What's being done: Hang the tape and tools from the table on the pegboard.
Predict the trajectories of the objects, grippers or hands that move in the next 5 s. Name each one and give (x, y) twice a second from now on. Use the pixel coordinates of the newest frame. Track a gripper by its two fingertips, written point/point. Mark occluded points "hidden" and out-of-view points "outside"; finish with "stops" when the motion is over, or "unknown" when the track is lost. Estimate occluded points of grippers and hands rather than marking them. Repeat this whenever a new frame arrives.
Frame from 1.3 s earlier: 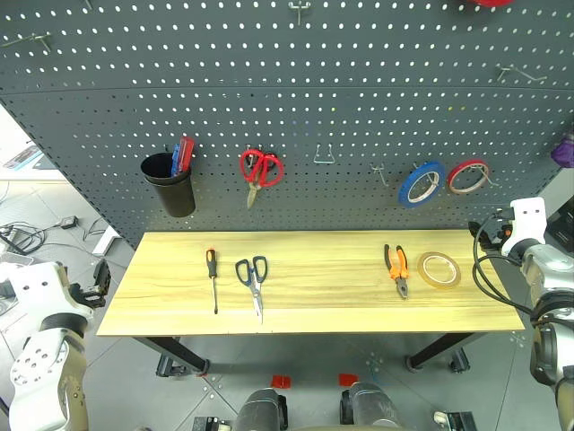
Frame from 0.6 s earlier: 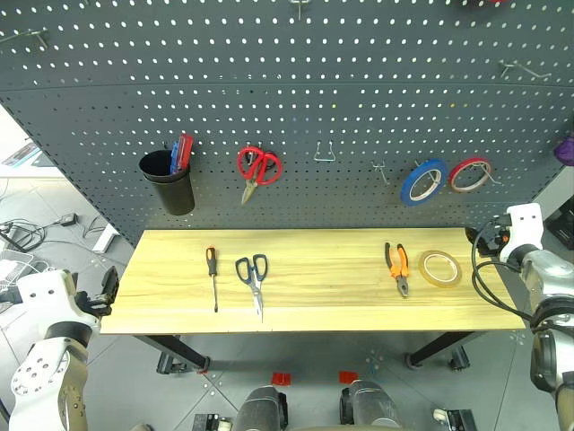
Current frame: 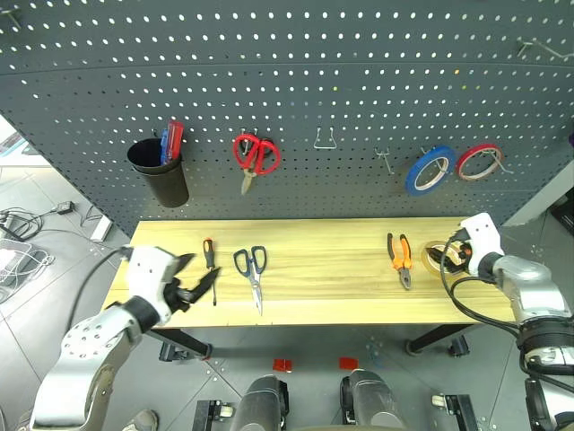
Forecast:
yellow tape roll: (443, 259) hidden hidden hidden (429, 227) (403, 176) (382, 141) (370, 139) stops
orange-handled pliers: (401, 260) (400, 253) (398, 246) (398, 240) (397, 239) (396, 238) (396, 238) (390, 234) (389, 233) (371, 208) (326, 148)
blue-handled scissors: (253, 274) (249, 269) (245, 264) (243, 260) (242, 261) (241, 261) (241, 261) (238, 261) stops
black and orange screwdriver: (211, 267) (205, 262) (199, 258) (195, 254) (194, 255) (193, 256) (193, 256) (187, 255) stops
left gripper: (195, 255)/(220, 268) (232, 253)/(252, 272) (270, 252)/(285, 277) (297, 246)/(308, 276) (280, 225)/(297, 253) (273, 212)/(292, 239) (264, 220)/(282, 247) (256, 252)/(268, 282) (255, 262)/(265, 292) (252, 255)/(264, 284) (241, 243)/(258, 269)
right gripper: (427, 250)/(463, 242) (426, 249)/(458, 243) (426, 249)/(453, 243) (427, 247)/(447, 242) (413, 242)/(420, 239) (384, 198)/(391, 195) (365, 193)/(383, 181) (369, 230)/(401, 219) (380, 234)/(401, 232) (367, 212)/(378, 211) (324, 164)/(335, 160)

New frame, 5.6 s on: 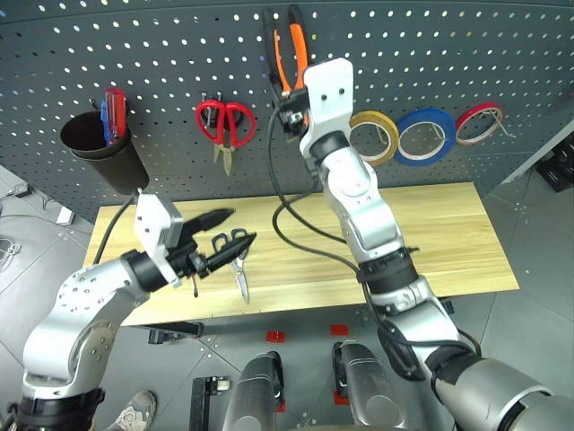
orange-handled pliers: (291, 70) (301, 46) (305, 80) (306, 86) (308, 87) (312, 85) (313, 85) (317, 85) (317, 85) (312, 84) (307, 84)
blue-handled scissors: (236, 260) (234, 261) (236, 260) (235, 260) (236, 260) (237, 258) (236, 254) (231, 256) (228, 204) (222, 149) (224, 139)
left gripper: (235, 210)/(257, 233) (254, 182)/(276, 206) (250, 190)/(274, 211) (226, 213)/(259, 229) (221, 241)/(251, 252) (224, 250)/(247, 258) (229, 260)/(239, 262) (223, 266)/(231, 267) (219, 218)/(225, 222) (214, 165)/(221, 170) (211, 186)/(234, 192)
right gripper: (289, 95)/(300, 92) (295, 71)/(307, 68) (295, 104)/(313, 99) (287, 132)/(324, 124) (274, 210)/(307, 189) (271, 271)/(290, 237) (277, 274)/(295, 240) (289, 251)/(309, 218) (292, 221)/(316, 181) (287, 209)/(311, 168) (279, 211)/(303, 169)

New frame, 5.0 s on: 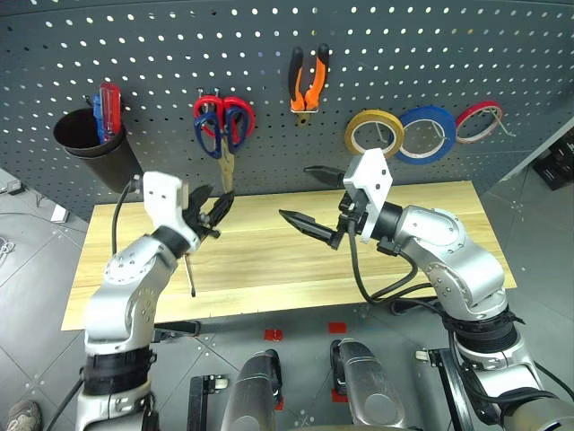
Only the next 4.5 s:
yellow tape roll: (374, 135) (380, 130) (379, 119) (375, 117) (375, 118) (377, 127) (374, 131) (371, 133) (369, 137) (368, 153)
orange-handled pliers: (307, 84) (314, 78) (310, 63) (306, 60) (303, 62) (311, 72) (309, 77) (304, 81) (306, 88) (312, 107)
blue-handled scissors: (224, 139) (230, 128) (214, 119) (212, 118) (214, 120) (224, 124) (221, 127) (214, 129) (221, 134) (239, 147)
black and orange screwdriver: (185, 253) (186, 249) (179, 244) (173, 247) (152, 236) (95, 129) (74, 81) (60, 58) (88, 121) (117, 131)
left gripper: (211, 186)/(234, 192) (124, 244)/(165, 248) (157, 234)/(188, 232) (167, 235)/(176, 234) (151, 222)/(160, 224) (92, 116)/(104, 122) (69, 62)/(82, 69) (38, 32)/(63, 41) (31, 0)/(47, 0) (146, 223)/(195, 224)
right gripper: (279, 211)/(303, 169) (249, 251)/(274, 215) (237, 263)/(259, 221) (244, 257)/(266, 215) (244, 229)/(265, 181) (251, 186)/(279, 141) (246, 176)/(276, 129) (242, 172)/(272, 124) (245, 173)/(274, 127) (300, 206)/(330, 180)

